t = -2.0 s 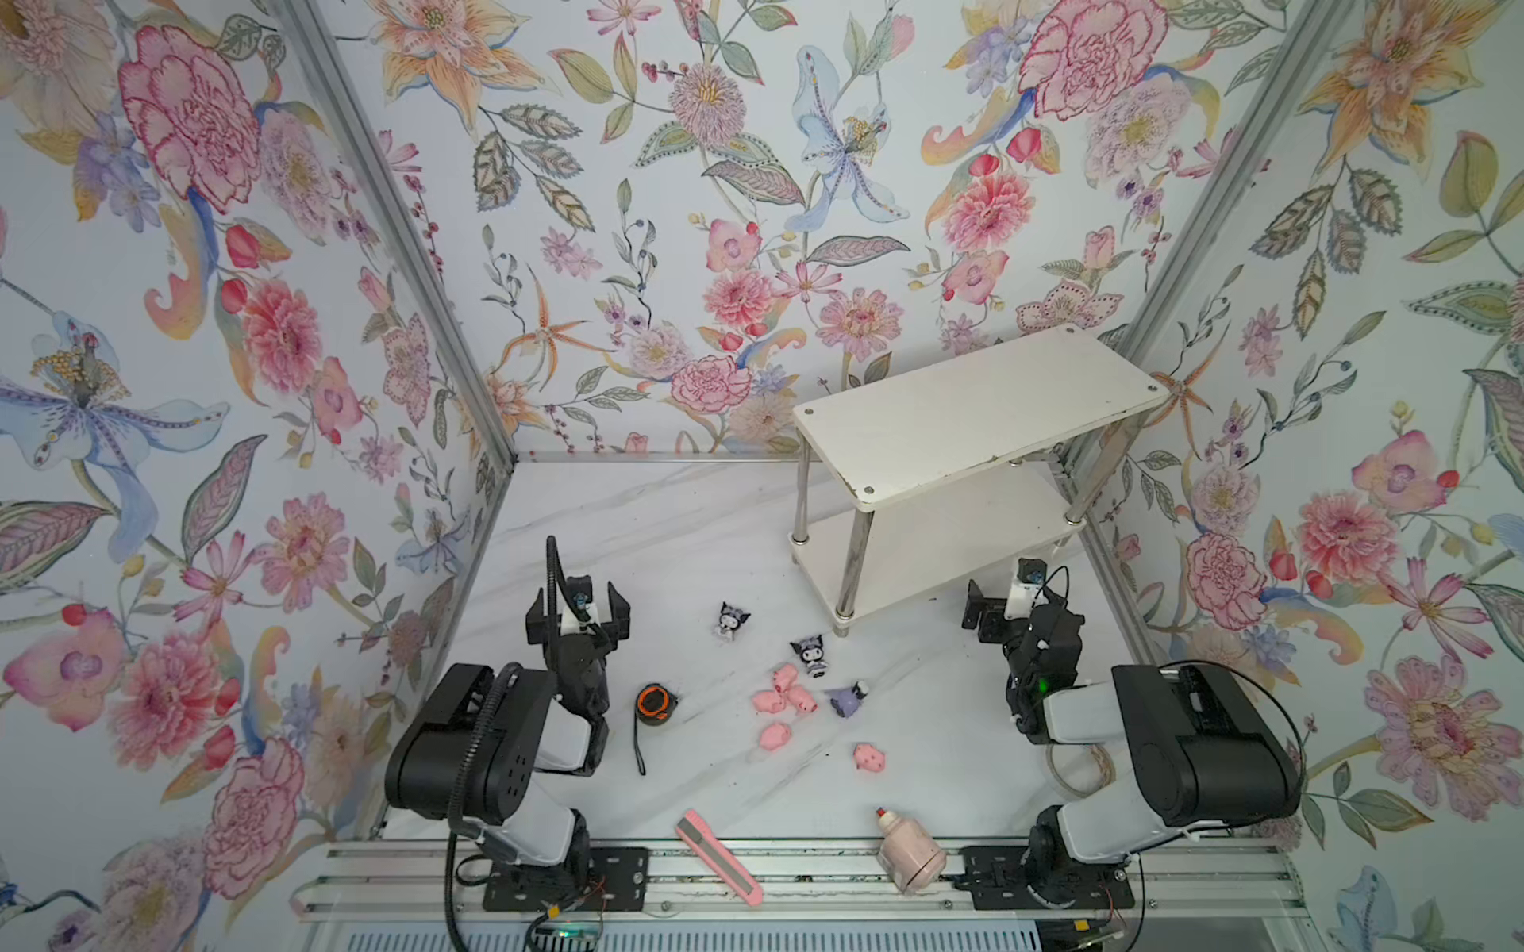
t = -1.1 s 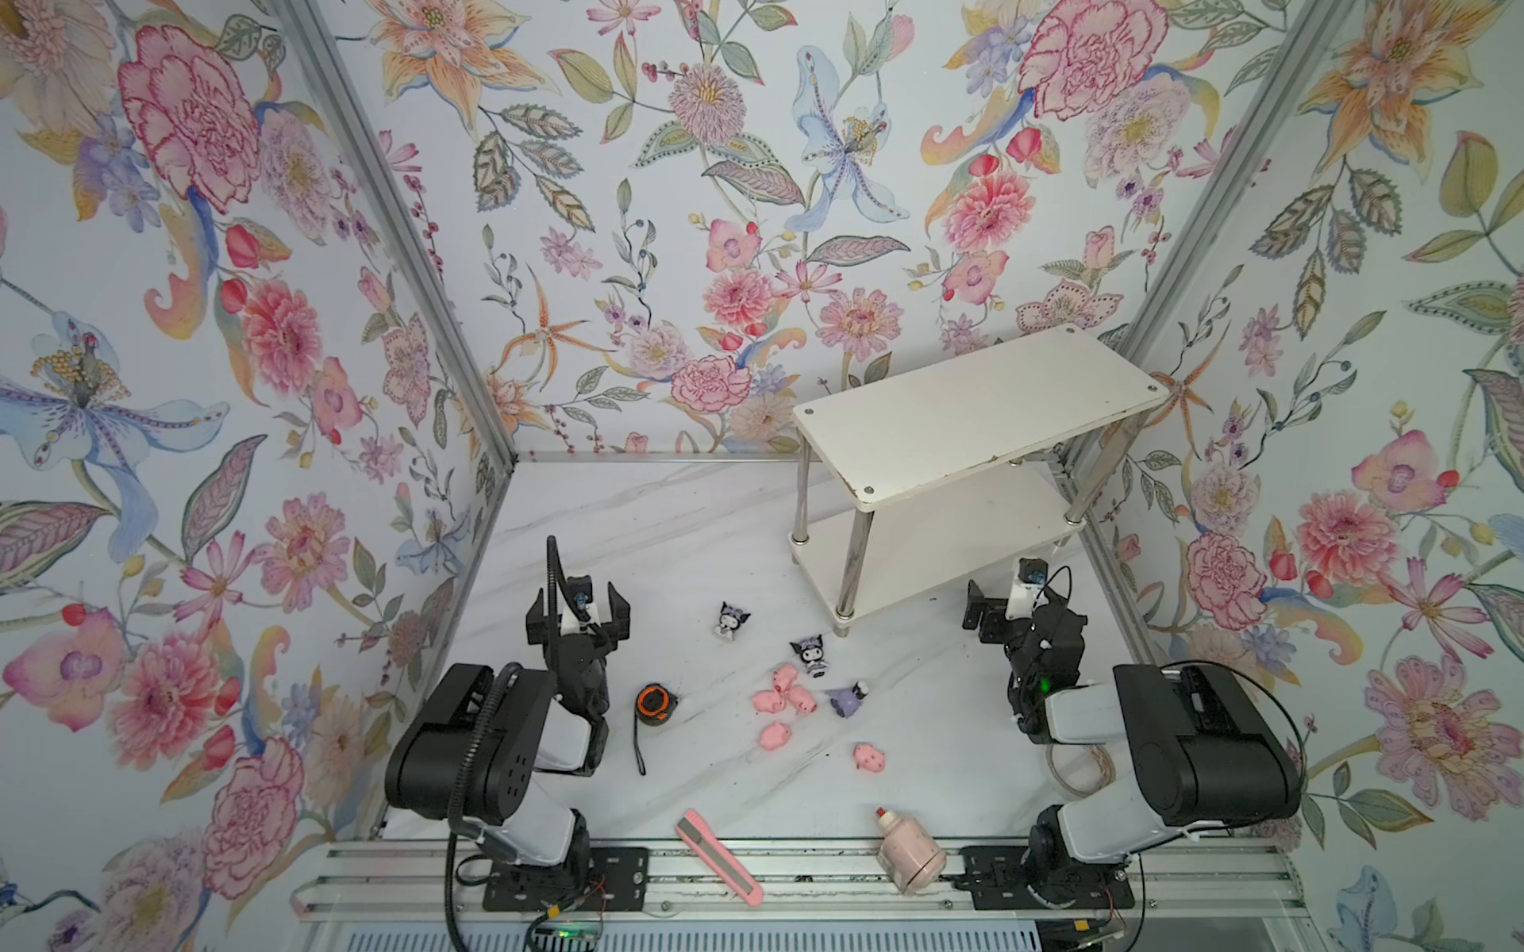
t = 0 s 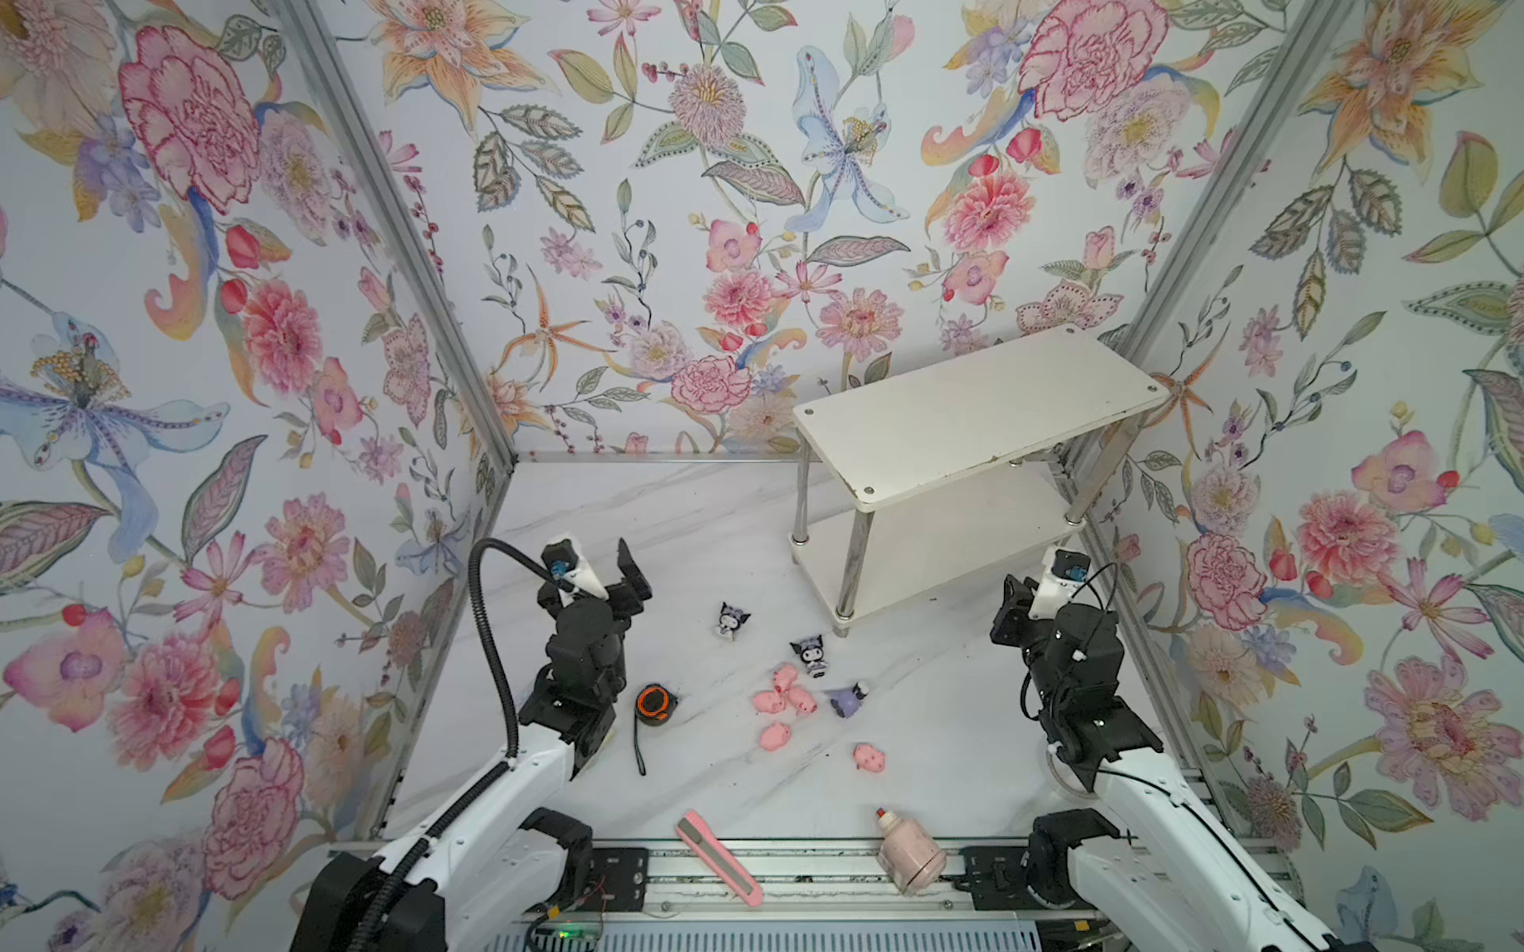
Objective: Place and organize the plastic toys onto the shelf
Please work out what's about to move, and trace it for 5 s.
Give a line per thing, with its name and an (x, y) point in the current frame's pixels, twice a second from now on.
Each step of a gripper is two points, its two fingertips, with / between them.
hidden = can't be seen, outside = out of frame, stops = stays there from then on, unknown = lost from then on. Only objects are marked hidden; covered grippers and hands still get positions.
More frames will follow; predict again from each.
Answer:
white two-tier shelf: (962, 466) (962, 466) (963, 463) (962, 454) (912, 442) (834, 441) (803, 440) (808, 448) (817, 462) (827, 476) (829, 478)
robot's left gripper: (573, 559)/(629, 542) (759, 539)/(817, 565) (849, 531)/(888, 556) (851, 518)/(859, 521) (747, 473)/(754, 474) (649, 475)/(657, 475) (648, 476)/(656, 476) (648, 477)/(657, 477) (658, 494)/(666, 495) (657, 512)/(682, 512) (660, 535)/(714, 541)
robot's right gripper: (1009, 573)/(1024, 575) (1009, 573)/(1020, 575) (1012, 580)/(1026, 583) (1012, 582)/(1028, 587) (1009, 584)/(1025, 588) (1004, 572)/(1030, 576) (946, 506)/(979, 502) (946, 473)/(956, 471) (962, 499)/(967, 498) (972, 529)/(988, 528) (979, 572)/(1011, 571)

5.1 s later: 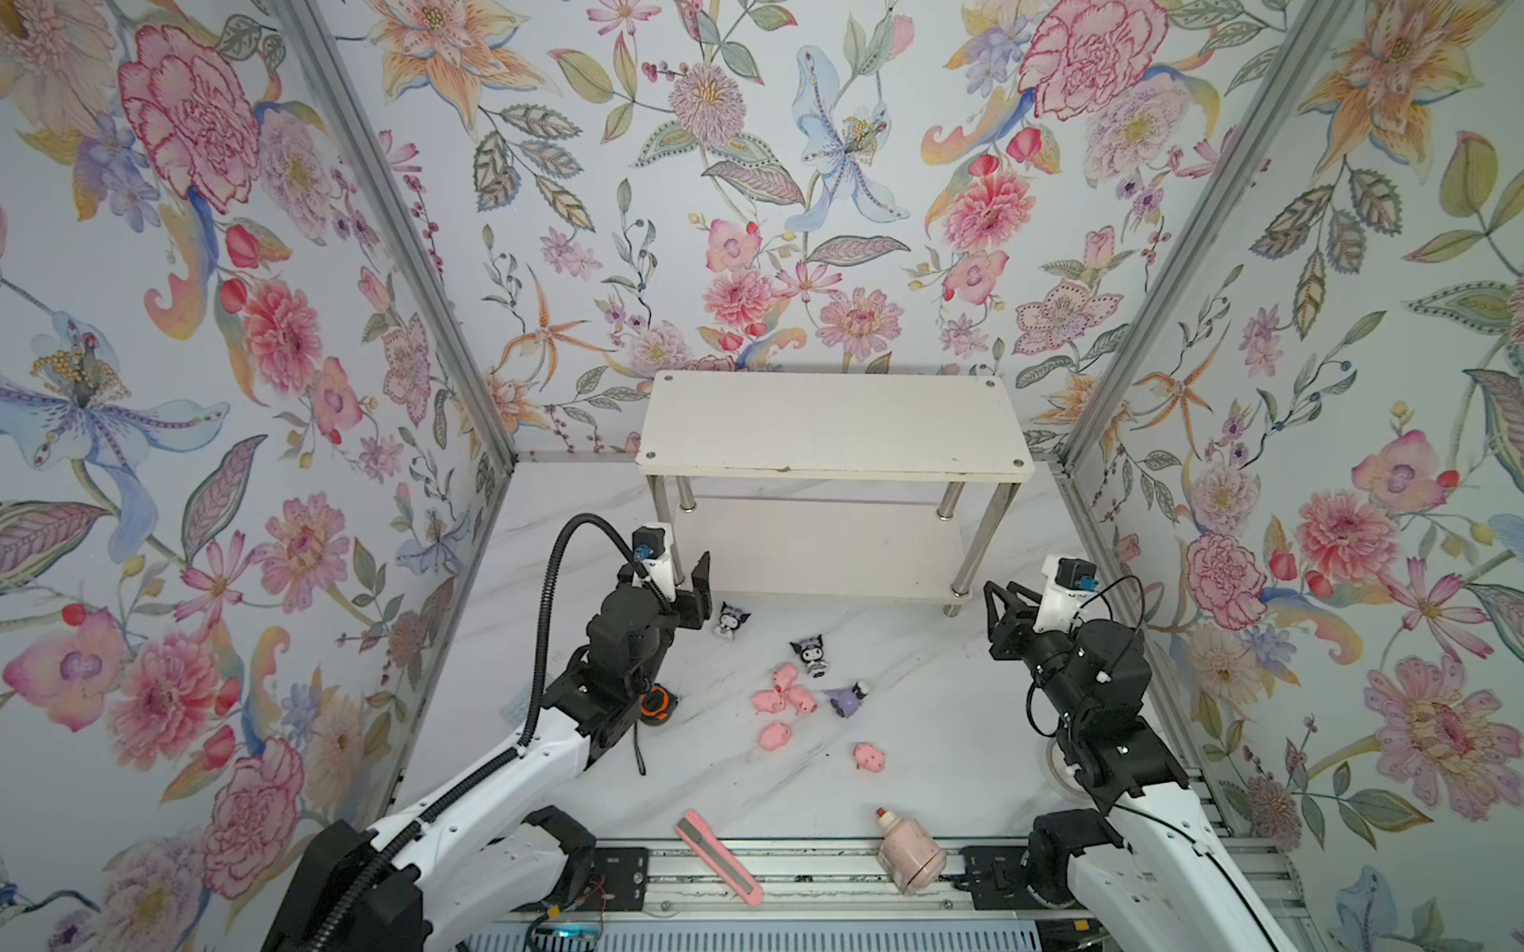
robot's left gripper: (662, 551)/(709, 557) (706, 609)/(746, 621) (724, 622)/(750, 631) (717, 625)/(747, 633) (722, 625)/(733, 628) (727, 627)/(732, 629) (705, 628)/(744, 641) (710, 613)/(753, 626) (731, 609)/(757, 618) (723, 618)/(743, 624) (711, 600)/(731, 611)
robot's right gripper: (988, 585)/(1007, 585) (947, 623)/(960, 622) (945, 618)/(961, 617) (941, 618)/(958, 618) (934, 618)/(951, 618) (912, 612)/(929, 610) (870, 602)/(887, 599) (867, 599)/(886, 595) (867, 599)/(887, 594) (857, 596)/(875, 592) (760, 606)/(779, 593)

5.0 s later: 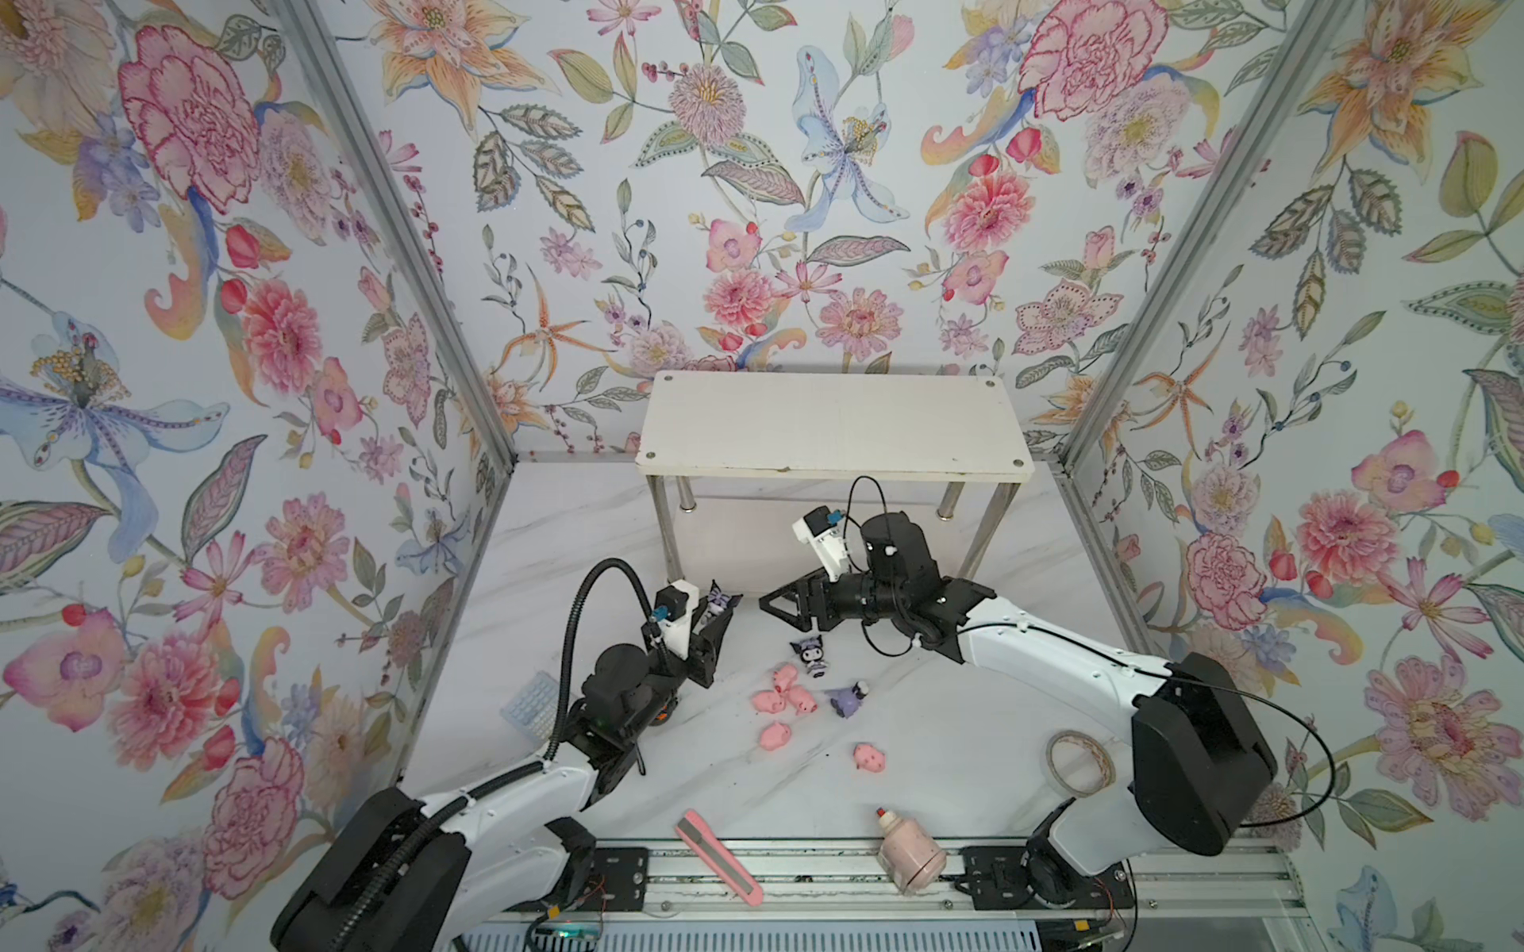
black-eared figurine with purple bow: (719, 605) (719, 607) (718, 612) (715, 616) (719, 584) (721, 571) hidden hidden hidden (726, 562) (726, 562)
robot's left gripper: (711, 600)/(731, 611) (717, 605)/(736, 618) (712, 607)/(732, 621) (687, 593)/(742, 629) (617, 596)/(685, 607) (607, 610)/(675, 615) (609, 615)/(675, 619) (610, 616)/(676, 619) (610, 615)/(676, 617) (611, 617)/(677, 619) (596, 608)/(663, 608)
robot's right gripper: (761, 606)/(779, 593) (709, 619)/(723, 603) (706, 619)/(716, 607) (704, 621)/(710, 612) (713, 585)/(719, 573) (713, 573)/(716, 560) (705, 568)/(708, 555) (711, 566)/(712, 554) (716, 565)/(717, 550) (714, 585)/(719, 542) (721, 593)/(734, 546)

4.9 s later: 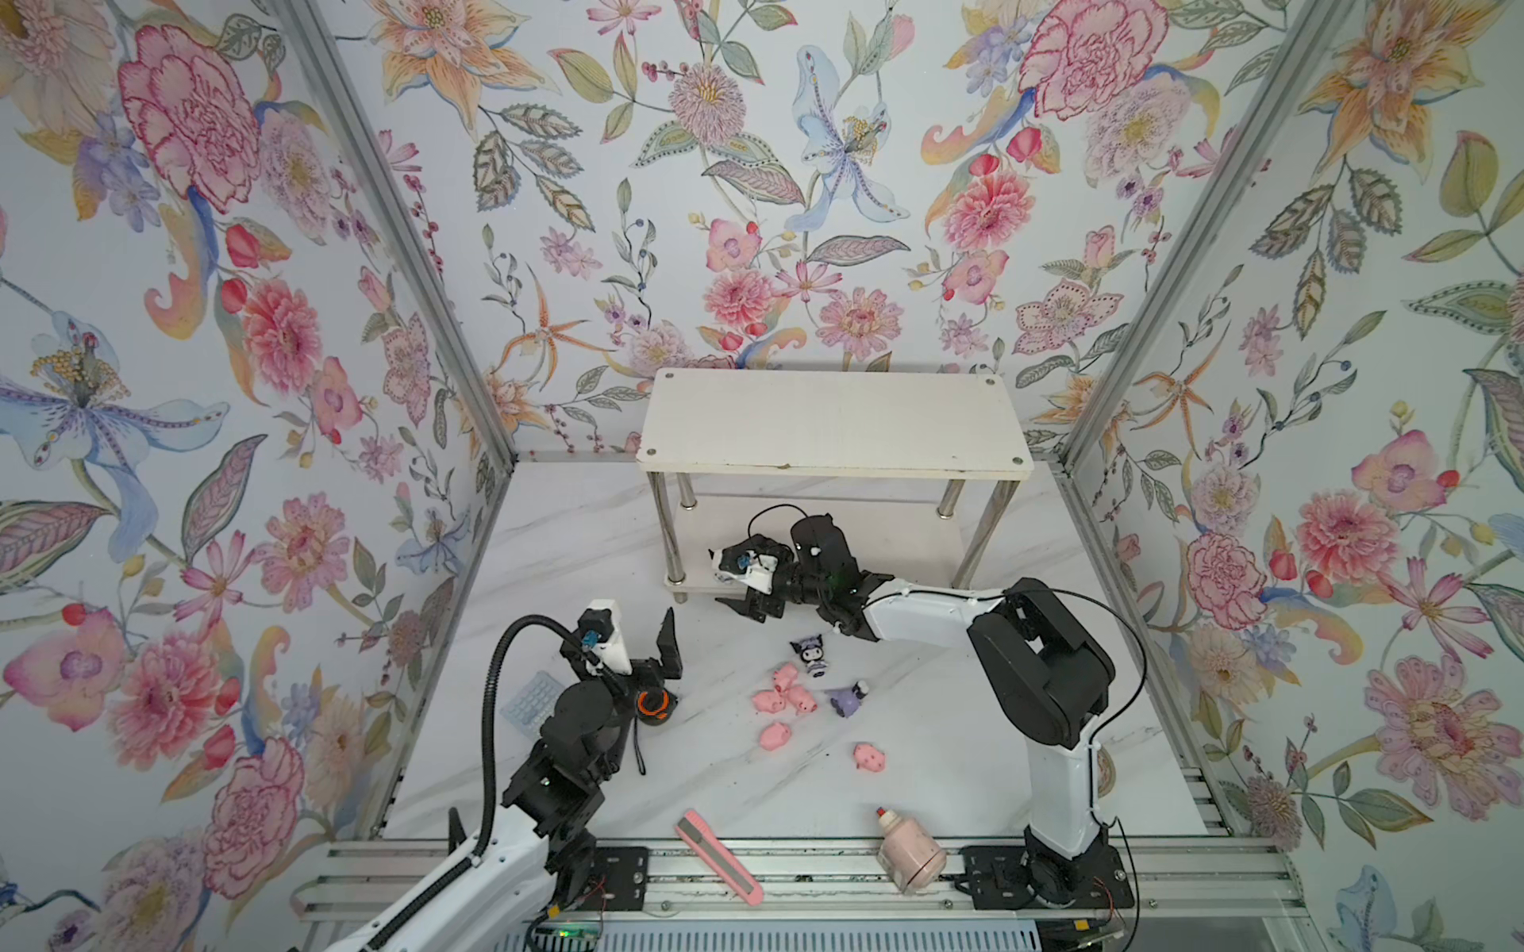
robot's left gripper: (604, 610)/(671, 611) (610, 614)/(672, 620) (612, 625)/(665, 629) (609, 627)/(664, 629) (608, 626)/(664, 627) (609, 627)/(665, 628) (665, 641)/(698, 650) (710, 648)/(750, 665) (709, 643)/(753, 660) (743, 601)/(802, 624) (792, 620)/(830, 639)
robot's right gripper: (720, 596)/(729, 551) (724, 582)/(726, 577) (711, 599)/(711, 599) (716, 582)/(716, 582) (724, 577)/(724, 577) (738, 589)/(738, 589) (798, 621)/(815, 610) (807, 666)/(842, 650) (812, 653)/(825, 648) (803, 655)/(815, 644) (805, 651)/(817, 638)

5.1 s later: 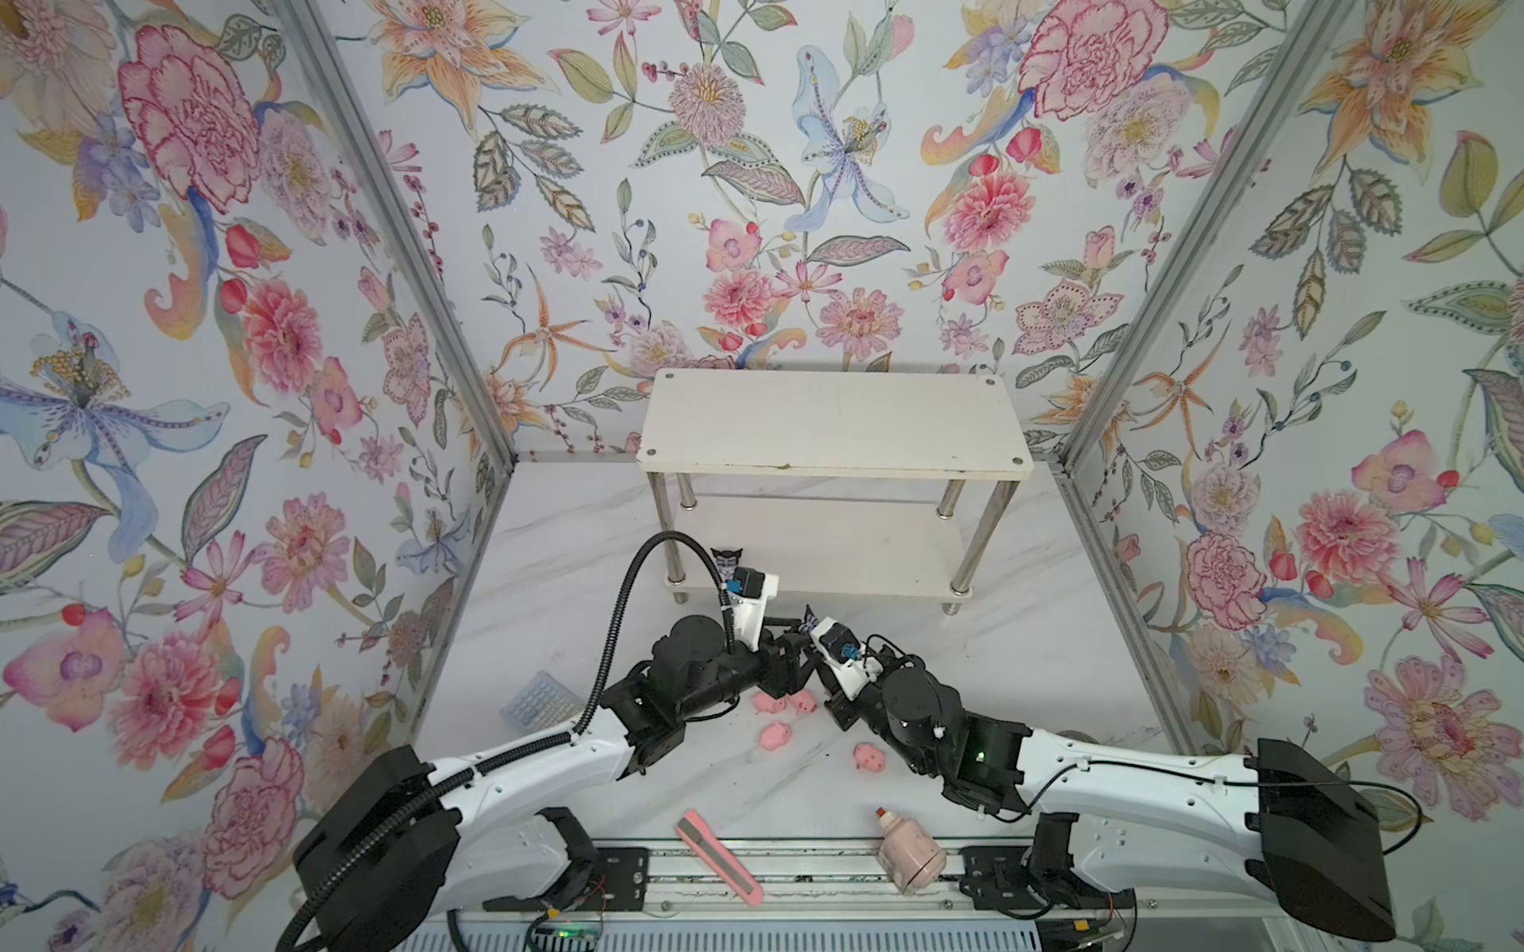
black-eared figurine in striped outfit: (805, 633) (805, 622) (803, 606) (833, 600) (830, 588) (824, 578) stops
robot's left gripper: (802, 624)/(832, 639) (816, 616)/(830, 625) (810, 600)/(822, 620) (847, 580)/(852, 601) (840, 574)/(844, 593) (832, 566)/(835, 585) (829, 565)/(832, 584) (832, 559)/(835, 579) (829, 543)/(838, 595) (822, 513)/(842, 571) (834, 574)/(863, 635)
robot's right gripper: (805, 652)/(818, 639) (800, 654)/(829, 626) (896, 631)/(936, 606) (898, 638)/(934, 617) (908, 641)/(945, 622) (907, 640)/(943, 623) (904, 641)/(941, 625) (903, 642)/(940, 626) (907, 641)/(944, 626) (906, 642)/(938, 628) (883, 631)/(883, 631)

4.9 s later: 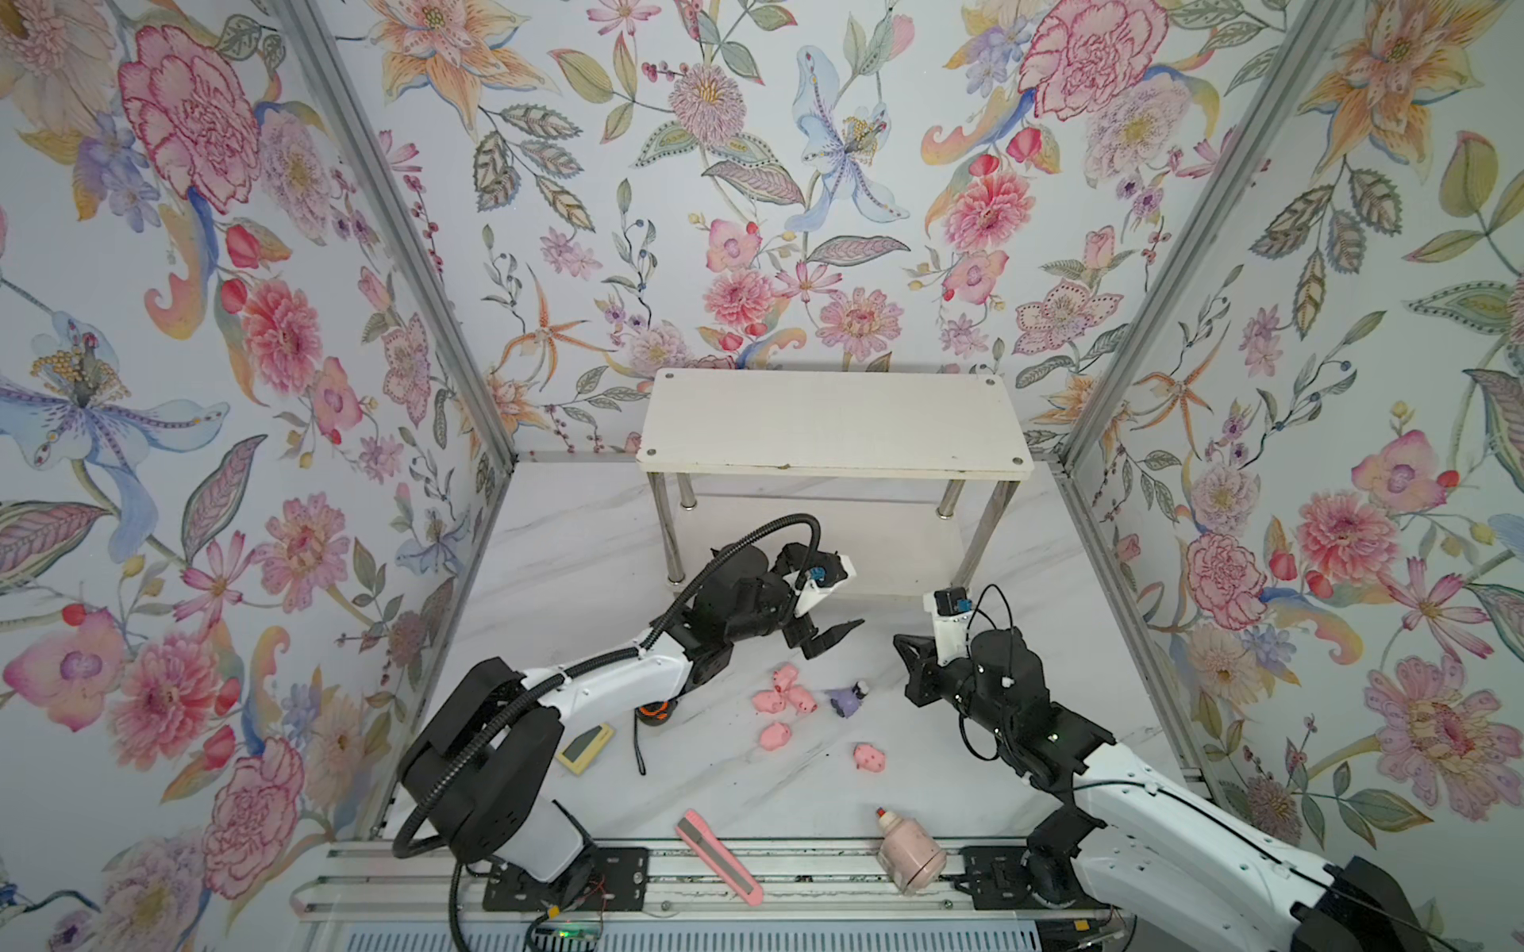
robot's left gripper: (834, 558)/(861, 620) (798, 614)/(811, 632) (786, 627)/(788, 629) (785, 616)/(786, 617) (763, 608)/(765, 610) (756, 605)/(761, 608) (751, 603)/(755, 607) stops
robot's right gripper: (895, 637)/(895, 637) (849, 598)/(849, 598) (833, 591)/(833, 591) (825, 584)/(825, 584) (817, 578)/(817, 578) (825, 592)/(825, 592) (833, 583)/(833, 583) (833, 565)/(833, 565) stops

